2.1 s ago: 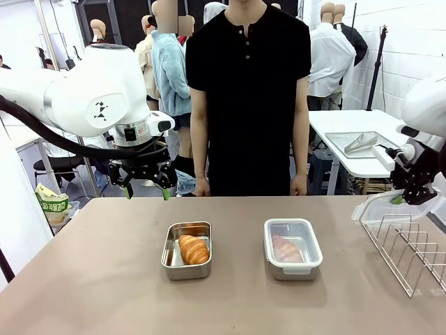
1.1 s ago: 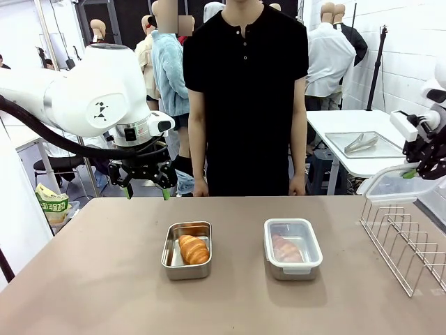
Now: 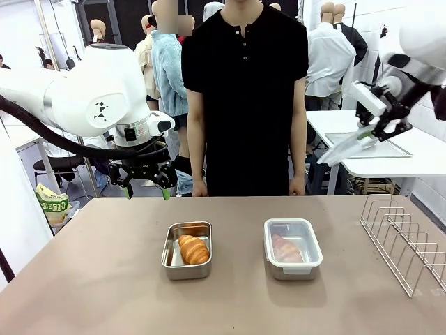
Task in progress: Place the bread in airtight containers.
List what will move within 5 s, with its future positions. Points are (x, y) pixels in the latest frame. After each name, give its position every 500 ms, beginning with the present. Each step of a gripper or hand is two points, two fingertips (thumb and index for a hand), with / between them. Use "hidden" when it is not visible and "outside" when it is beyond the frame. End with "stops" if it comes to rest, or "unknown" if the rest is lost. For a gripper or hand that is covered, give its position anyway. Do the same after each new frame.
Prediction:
clear plastic lid with white rim: (349, 144) (330, 131) (312, 117) (300, 108) stops
hand on the left: (206, 197)/(202, 203) (206, 197)/(202, 203) (206, 197)/(202, 204) (212, 193)/(209, 200) (228, 180)/(229, 189) (245, 151)/(252, 164) (262, 123)/(272, 139) (277, 120)/(284, 126) stops
hand on the right: (289, 195)/(294, 201) (289, 195)/(294, 201) (289, 195)/(294, 201) (291, 188)/(295, 195) (297, 171)/(296, 181) (302, 138)/(304, 152) (307, 106)/(310, 123) (305, 96)/(308, 110) stops
robot's right gripper: (353, 135)/(356, 138) (325, 108)/(327, 111) (306, 103)/(308, 106) (306, 102)/(309, 105) (307, 102)/(309, 105) (307, 102)/(309, 105) (307, 102)/(309, 105) (307, 102)/(309, 105) (307, 102)/(309, 105) (307, 103)/(309, 105) (304, 100)/(310, 107)

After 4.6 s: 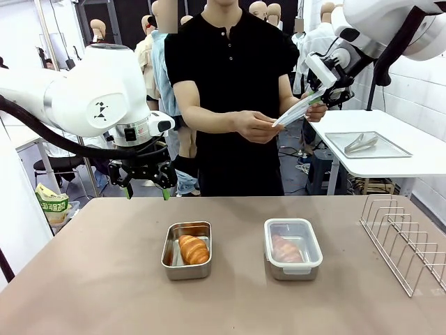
clear plastic lid with white rim: (300, 108) (300, 107) (300, 106) (299, 107) (298, 108) (245, 145) (198, 216) (189, 234) (188, 238) (187, 242) (187, 244)
hand on the left: (277, 120)/(284, 126) (275, 121)/(281, 127) (273, 121)/(279, 128) (271, 122)/(278, 128) (269, 124)/(275, 129) (224, 148)/(227, 158) (181, 211)/(167, 218) (178, 225)/(163, 232) (184, 225)/(173, 232) (190, 224)/(183, 233) (191, 220)/(182, 225)
hand on the right: (305, 96)/(307, 110) (306, 97)/(307, 109) (307, 98)/(307, 107) (306, 99)/(306, 108) (305, 100)/(305, 109) (265, 137)/(263, 149) (215, 212)/(222, 231) (199, 234)/(205, 255) (191, 240)/(194, 261) (183, 246)/(182, 268) (190, 246)/(188, 259)
robot's right gripper: (307, 103)/(309, 105) (303, 97)/(312, 108) (302, 88)/(321, 111) stops

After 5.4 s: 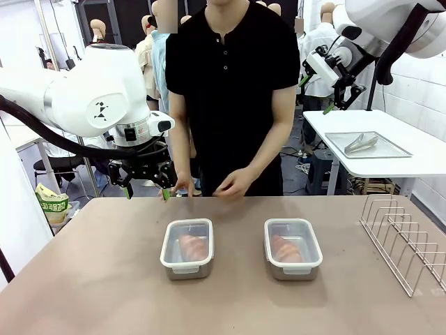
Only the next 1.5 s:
hand on the left: (190, 196)/(172, 195) (192, 194)/(185, 199) (194, 195)/(189, 200) (195, 195)/(191, 200)
hand on the right: (215, 192)/(217, 195) (282, 190)/(286, 195) stops

